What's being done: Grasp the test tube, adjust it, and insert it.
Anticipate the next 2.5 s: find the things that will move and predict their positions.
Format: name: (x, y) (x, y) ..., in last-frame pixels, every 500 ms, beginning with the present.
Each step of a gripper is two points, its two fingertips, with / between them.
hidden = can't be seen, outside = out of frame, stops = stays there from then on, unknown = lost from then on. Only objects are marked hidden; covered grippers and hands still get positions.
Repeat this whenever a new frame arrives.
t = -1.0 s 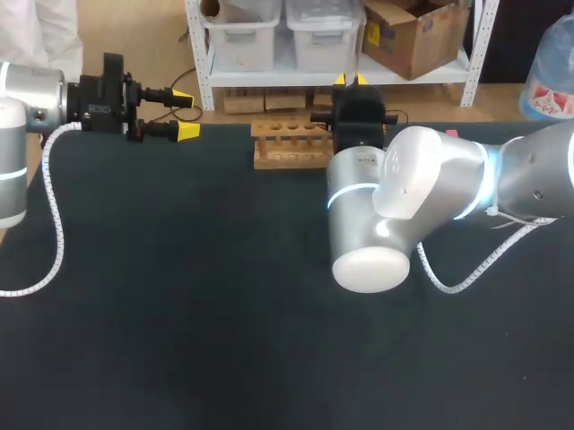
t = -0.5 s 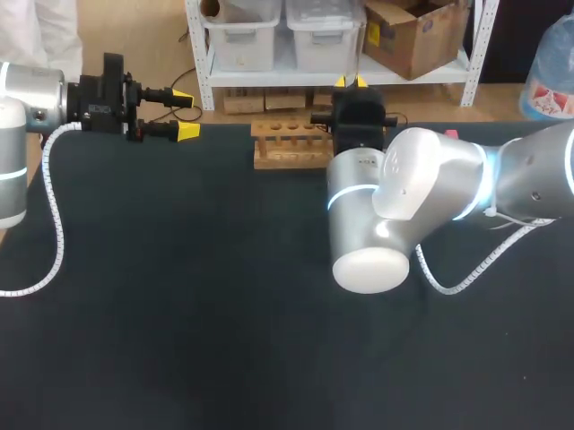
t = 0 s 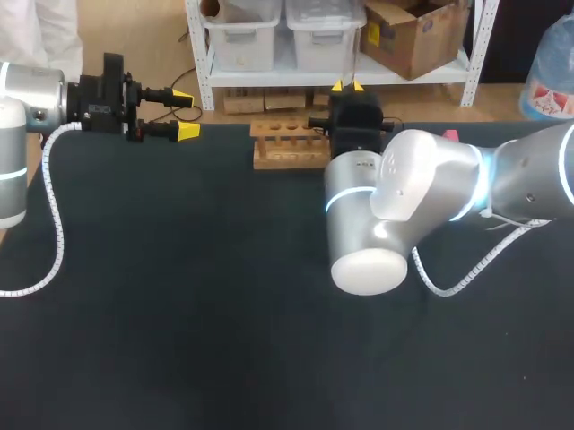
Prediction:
clear glass test tube: (348, 80) (346, 87) (344, 95) (343, 100) (342, 105) (339, 107)
right gripper: (340, 81)/(355, 81) (338, 90)/(353, 89) (336, 99)/(350, 98) (335, 104)/(350, 104) (333, 106)/(352, 106) (328, 105)/(356, 105)

